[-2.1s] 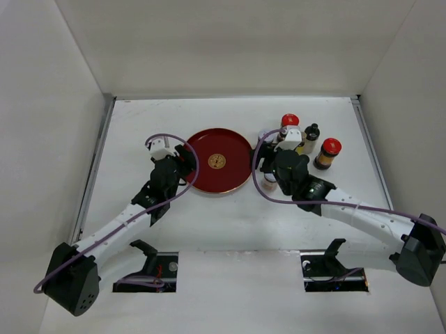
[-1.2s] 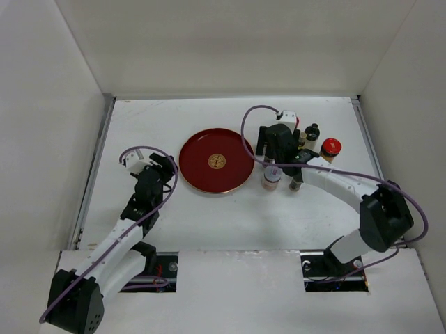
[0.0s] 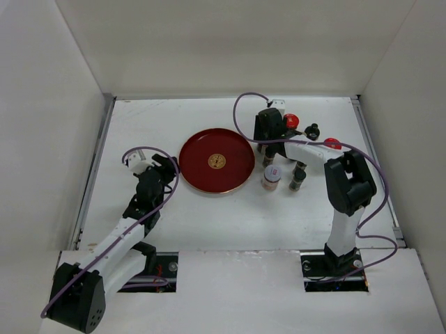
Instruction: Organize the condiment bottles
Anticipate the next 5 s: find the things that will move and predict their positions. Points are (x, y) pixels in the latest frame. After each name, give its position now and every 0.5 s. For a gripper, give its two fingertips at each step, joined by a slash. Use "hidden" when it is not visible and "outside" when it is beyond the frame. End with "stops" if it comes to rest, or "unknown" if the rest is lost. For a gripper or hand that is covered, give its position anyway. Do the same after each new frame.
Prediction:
white-lidded jar: hidden hidden (204, 136) (197, 145) stops
black-capped spice shaker: (268, 157) (268, 157) hidden (268, 157) hidden (268, 157) (268, 157) (252, 147) (216, 132) (207, 136) (205, 136)
robot's right gripper: (259, 135)/(274, 136) (251, 123)/(267, 122) (200, 129)/(215, 125) (186, 141)/(204, 136) (230, 123)/(237, 122) (265, 140)/(285, 142) (266, 148)/(277, 149) (256, 134)/(267, 134) (210, 127)/(220, 126) (202, 132)/(214, 129) (205, 128)/(222, 126)

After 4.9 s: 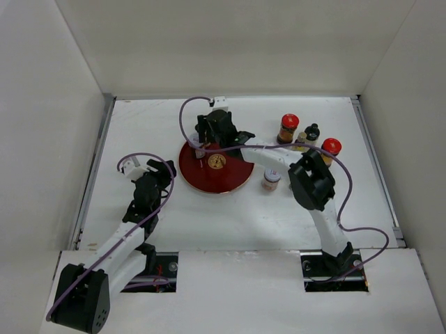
red-lidded sauce jar: (287, 129) (287, 129) (287, 129) (287, 129) (287, 129) (273, 123) (225, 122) (224, 128) stops
robot's right gripper: (201, 132)/(218, 129) (243, 108)/(250, 108) (282, 109)/(304, 113) (282, 117)/(302, 120) (281, 118)/(298, 121) (269, 113)/(286, 114) (220, 110)/(237, 108) (217, 119)/(234, 117) (221, 110)/(240, 109) (260, 146)/(279, 147) (260, 164)/(281, 164)

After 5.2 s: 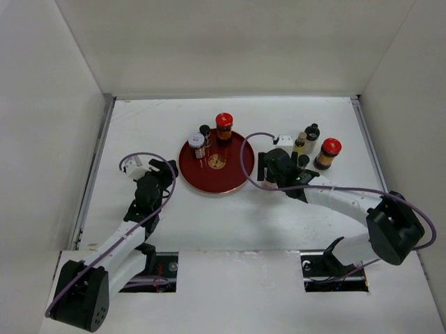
white-lidded jar: (271, 178) (251, 172) (206, 167) (197, 170) stops
black-capped spice shaker: hidden hidden hidden hidden hidden (297, 180) (296, 179) (271, 167) (226, 154) (214, 155) (213, 156)
robot's left gripper: (163, 169)/(173, 160) (162, 169)/(173, 160) (154, 174)/(162, 164) (155, 175)/(163, 165) (157, 175)/(164, 165) stops
robot's right gripper: (261, 170)/(282, 170) (261, 172)/(278, 171) (197, 162)/(213, 157) (183, 166)/(203, 158) (223, 150)/(240, 147) (295, 155)/(312, 160) (292, 170)/(307, 173) (284, 167)/(295, 169) (221, 146)/(232, 145) (204, 151)/(219, 148) (232, 140)/(247, 138)

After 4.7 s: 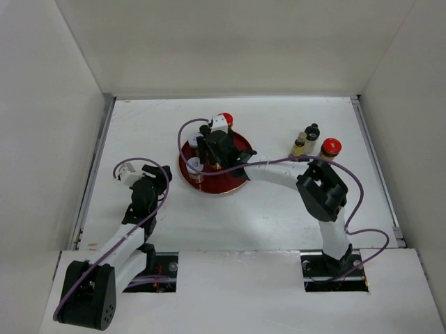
black-capped spice shaker: (301, 166) hidden hidden (290, 161) (246, 143) (227, 147) stops
yellow-labelled bottle: (298, 147) hidden (298, 147) (298, 147) (298, 147) (298, 147) (298, 147) (298, 147) (298, 147) (293, 146) (265, 139)
robot's right gripper: (202, 152)/(221, 147) (283, 139)/(295, 141) (297, 152)/(313, 158) (295, 153)/(306, 156) (238, 129)/(249, 129) (221, 138)/(234, 137) (228, 134)/(245, 133) (293, 120)/(308, 125) (297, 128)/(309, 131) (298, 132)/(305, 134) (275, 128)/(283, 129)

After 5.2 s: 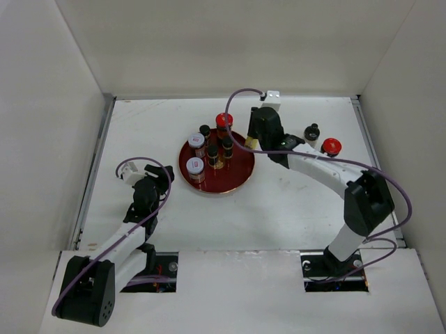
yellow-labelled bottle: (252, 136) (244, 139) stops
red-lidded sauce jar: (327, 154) (327, 154) (327, 154) (327, 154) (327, 154) (326, 154) (286, 158) (245, 161) hidden (221, 166) (220, 166)
robot's right gripper: (252, 122)/(260, 123) (241, 126)/(249, 126) (248, 122)/(265, 123) (308, 123)/(327, 131) (326, 135)/(345, 146) (321, 143)/(337, 152) (281, 153)/(299, 156) (220, 155)/(238, 151) (209, 161)/(229, 157) (252, 141)/(264, 142) (303, 125)/(325, 133)

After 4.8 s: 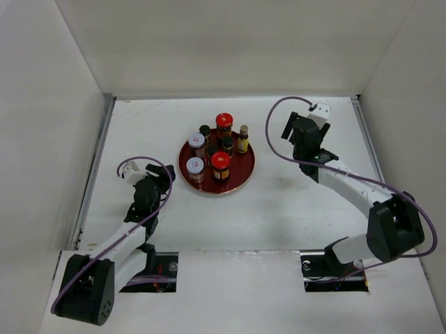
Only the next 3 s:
black-capped white bottle: hidden (308, 139) (305, 141) (276, 152) (241, 159) stops
robot's right gripper: (291, 126)/(311, 132) (303, 128)/(323, 135) (304, 129)/(319, 134) (263, 141)/(279, 142) (235, 153)/(250, 151) (230, 148)/(252, 146) (269, 146)/(292, 151)

